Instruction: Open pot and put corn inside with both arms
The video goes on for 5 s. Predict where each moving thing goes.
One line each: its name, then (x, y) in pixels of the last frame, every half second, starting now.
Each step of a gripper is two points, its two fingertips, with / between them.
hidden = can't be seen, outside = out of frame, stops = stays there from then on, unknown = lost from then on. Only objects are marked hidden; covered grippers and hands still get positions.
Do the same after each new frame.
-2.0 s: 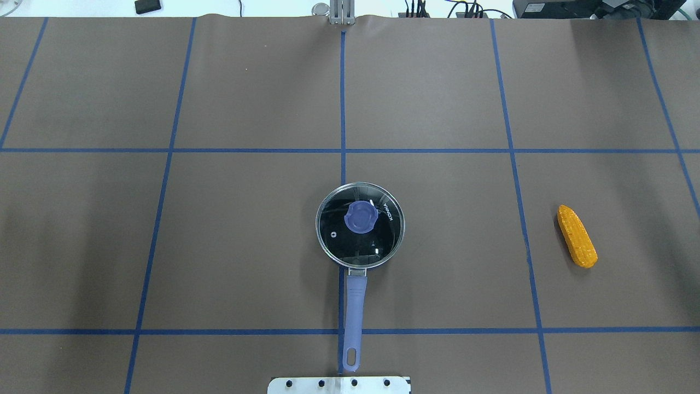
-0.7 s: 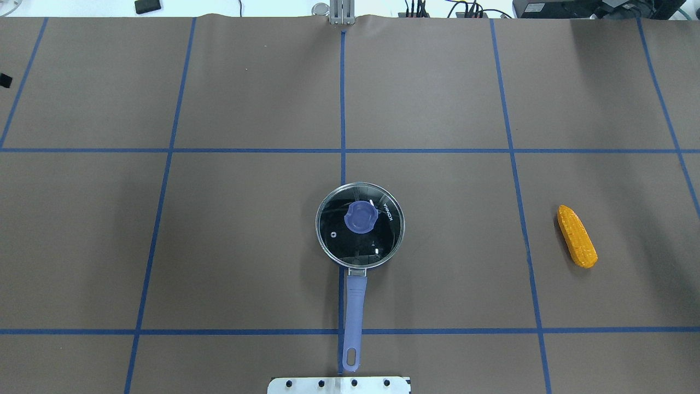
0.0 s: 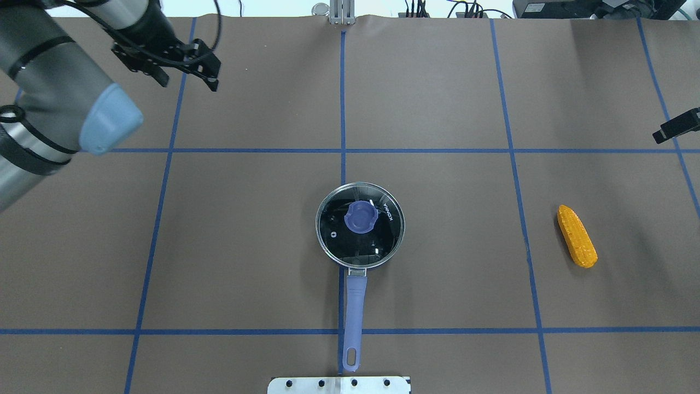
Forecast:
yellow corn cob: (576, 236) (576, 236) (576, 236) (576, 236) (576, 236) (576, 237) (575, 238) (570, 233) (568, 223) stops
robot's left gripper: (176, 85)/(222, 89) (276, 131)/(326, 137) (318, 172)/(369, 182) (334, 188)/(383, 200) (335, 189)/(383, 201) (335, 189)/(383, 201) (333, 189)/(380, 201) (334, 191)/(381, 203) (342, 195)/(387, 206) (338, 205)/(382, 216) (339, 214)/(383, 225)
robot's right gripper: (655, 138)/(693, 125) (618, 166)/(653, 155) (575, 199)/(612, 189) (559, 220)/(595, 207) (558, 233)/(593, 219) (561, 246)/(594, 233) (565, 247)/(585, 239) (562, 242)/(577, 235) (561, 228)/(576, 222) stops

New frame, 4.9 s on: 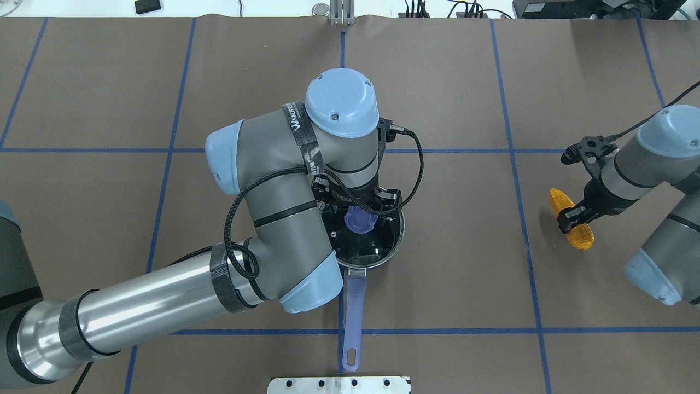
glass lid with blue knob: (360, 224) (360, 224) (363, 225) (365, 222) (351, 204) (327, 185) (272, 169) (209, 158) (145, 165) (104, 190) (94, 207)
yellow corn cob: (571, 219) (571, 219) (571, 219) (565, 216) (532, 197) (488, 184) (411, 200) (364, 220) (355, 236) (359, 236) (362, 235)
robot's left gripper: (339, 212)/(383, 223) (342, 220)/(382, 229) (348, 223)/(378, 229) (350, 219)/(379, 225) (342, 196)/(372, 201) (302, 179)/(331, 184) (249, 164)/(276, 170) (193, 152)/(218, 160) (121, 154)/(144, 165) (79, 187)/(98, 199) (73, 200)/(91, 212)
robot's right gripper: (563, 227)/(579, 221) (563, 227)/(579, 220) (562, 227)/(578, 220) (557, 225)/(573, 218) (524, 204)/(540, 197) (464, 192)/(483, 187) (388, 207)/(408, 202) (351, 227)/(382, 218) (351, 217)/(395, 205) (405, 149)/(446, 135) (432, 129)/(470, 112)

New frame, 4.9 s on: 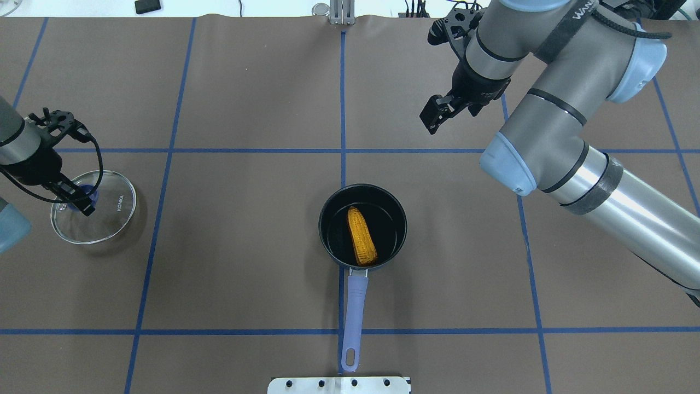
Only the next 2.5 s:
robot's left gripper: (72, 200)/(90, 212) (76, 199)/(98, 214) (36, 161)/(65, 176) outside outside outside
robot's right gripper: (431, 129)/(469, 112) (434, 130)/(472, 113) (456, 119)/(493, 102) (534, 78)/(575, 62) (636, 50)/(685, 39) outside

